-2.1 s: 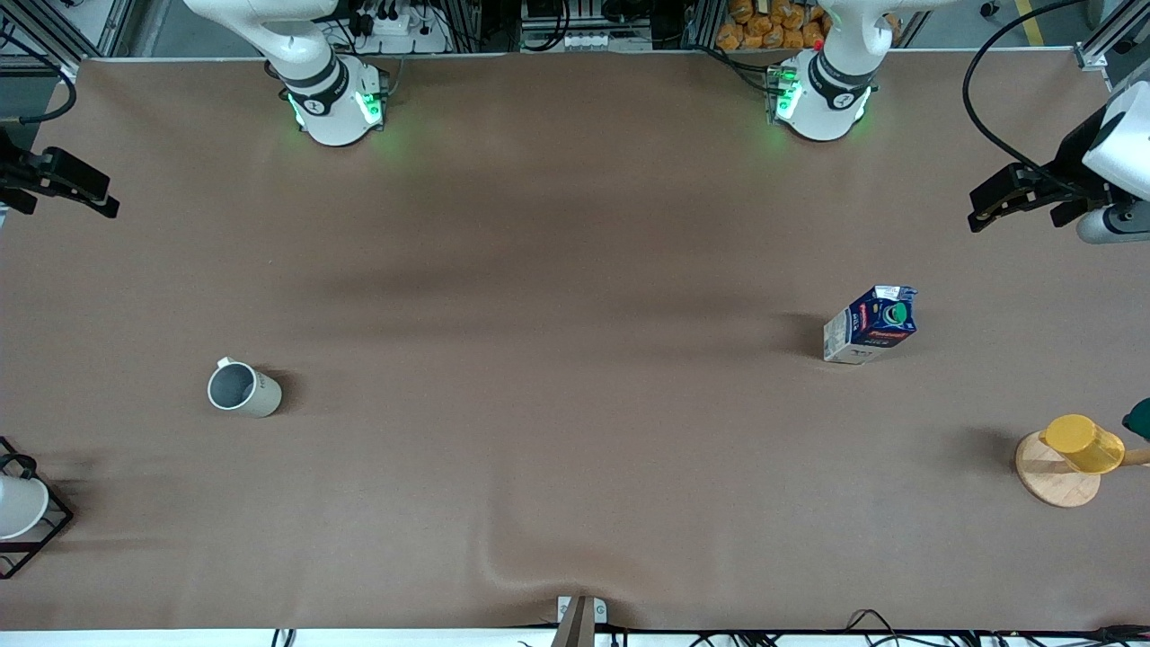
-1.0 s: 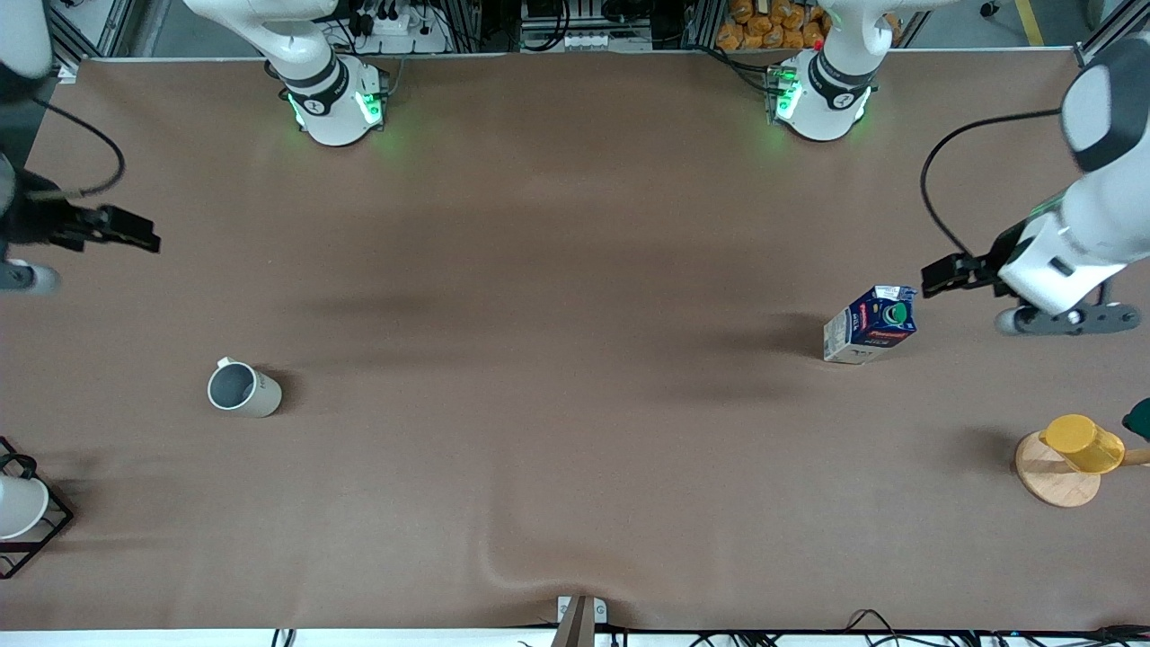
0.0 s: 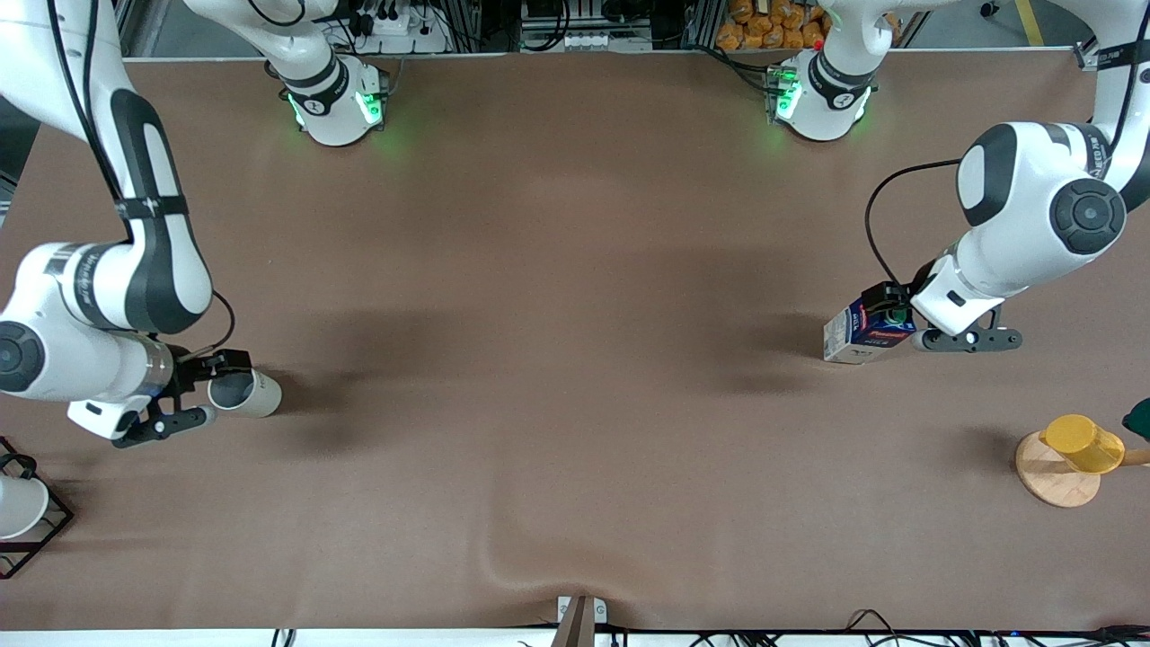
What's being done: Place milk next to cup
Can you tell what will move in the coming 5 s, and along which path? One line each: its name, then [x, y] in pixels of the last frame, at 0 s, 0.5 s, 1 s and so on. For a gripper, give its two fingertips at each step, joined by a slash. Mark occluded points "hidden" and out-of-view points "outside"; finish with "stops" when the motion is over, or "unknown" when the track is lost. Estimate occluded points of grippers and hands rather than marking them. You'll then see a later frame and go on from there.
grey mug: [243, 388] [243, 388] [243, 388] [243, 388] [263, 402] [366, 391] [475, 379] [524, 371] [536, 374] stops
blue and white milk carton: [868, 325] [868, 325] [868, 325] [868, 325] [860, 329] [858, 335] [857, 342] [816, 339] [751, 325] [691, 312] [667, 309]
robot's left gripper: [870, 312]/[926, 311] [873, 315]/[927, 323] [868, 314]/[921, 323] [867, 316]/[909, 322] [865, 318]/[890, 321] [871, 324]/[896, 328] [871, 329]/[897, 332] [827, 323]/[854, 324] [741, 310]/[768, 308] [685, 294]/[711, 291] [653, 288]/[679, 284]
robot's right gripper: [186, 379]/[240, 363] [205, 392]/[254, 370] [216, 383]/[262, 360] [224, 382]/[256, 365] [264, 384]/[267, 383] [377, 390]/[379, 388] [493, 357]/[495, 355] [534, 350]/[537, 349] [540, 354]/[543, 352] [539, 358]/[550, 350] [533, 370]/[570, 339]

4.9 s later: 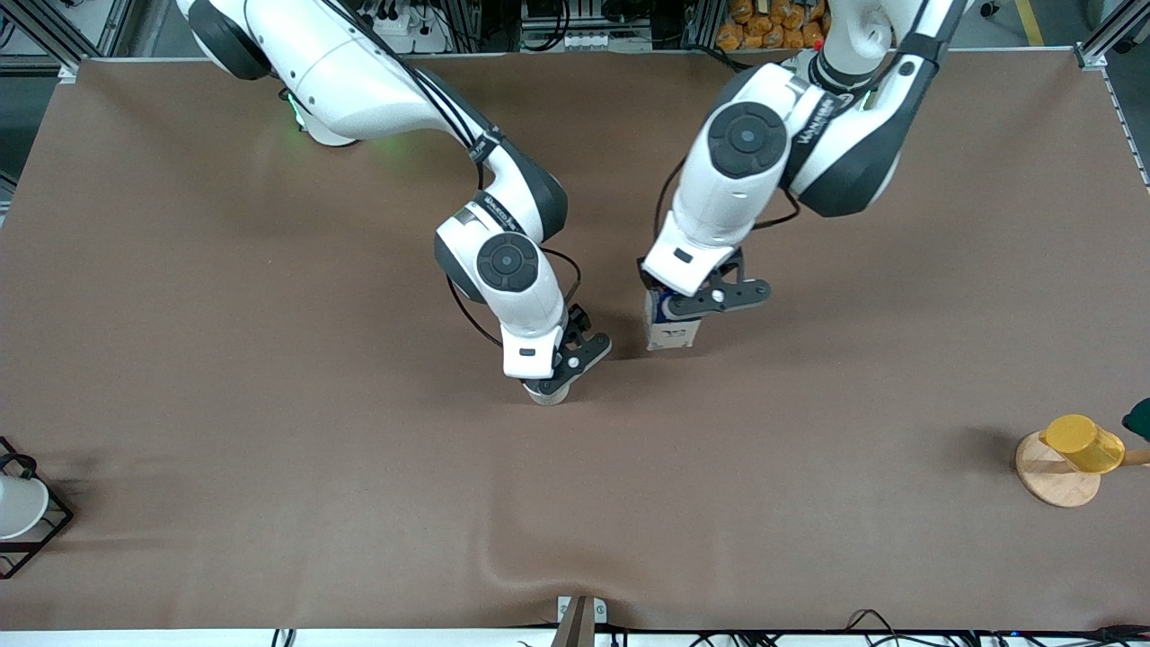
blue and white milk carton: [674, 309] [621, 311] [589, 304] [569, 293] [554, 298] [555, 303] stops
robot's left gripper: [661, 290]/[688, 285] [607, 293]/[633, 288] [577, 288]/[602, 285] [556, 276]/[581, 275] [542, 279]/[567, 278] [543, 288]/[568, 287] [539, 293]/[570, 291] [523, 290]/[577, 288] [637, 296]/[703, 282] [872, 298]/[934, 268] [974, 262]/[1042, 238]
robot's right gripper: [533, 369]/[568, 340] [454, 386]/[503, 356] [315, 391]/[372, 374] [217, 384]/[272, 367] [155, 338]/[216, 322] [106, 275]/[174, 259] [52, 210]/[127, 199] [59, 208]/[132, 205] [55, 209]/[129, 207] [47, 214]/[123, 208] [29, 223]/[109, 216]

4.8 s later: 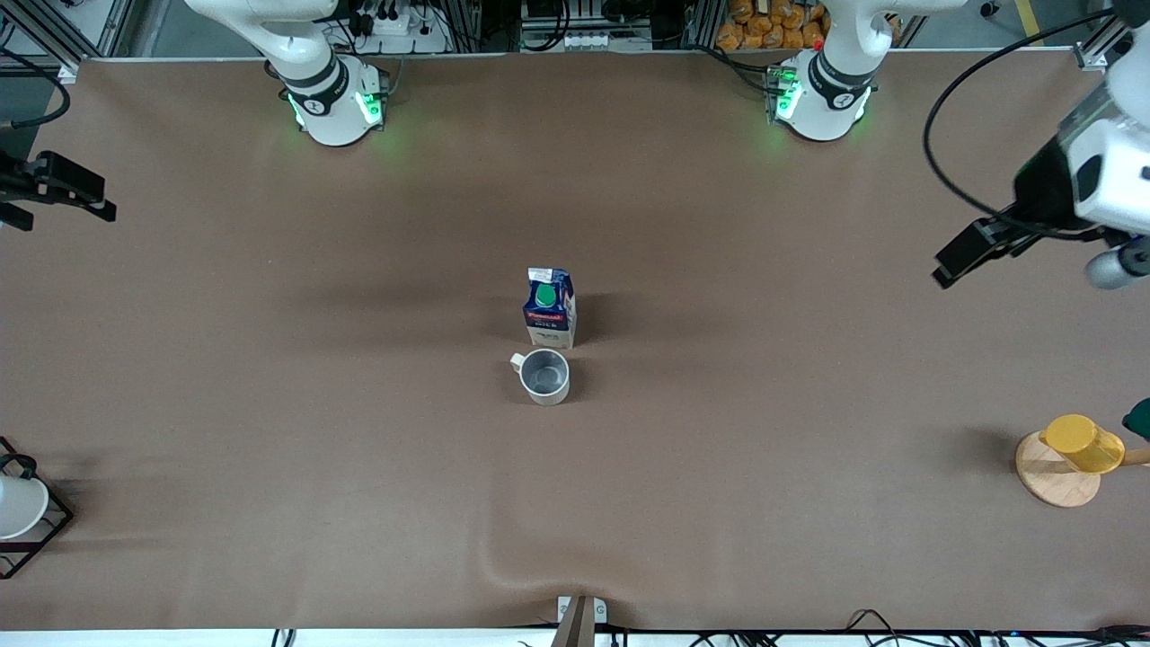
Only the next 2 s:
robot's left gripper: [940, 282]/[1003, 252] [1012, 242]/[1090, 229] [1025, 224]/[1106, 215] [1025, 222]/[1106, 213] [990, 212]/[1072, 207]

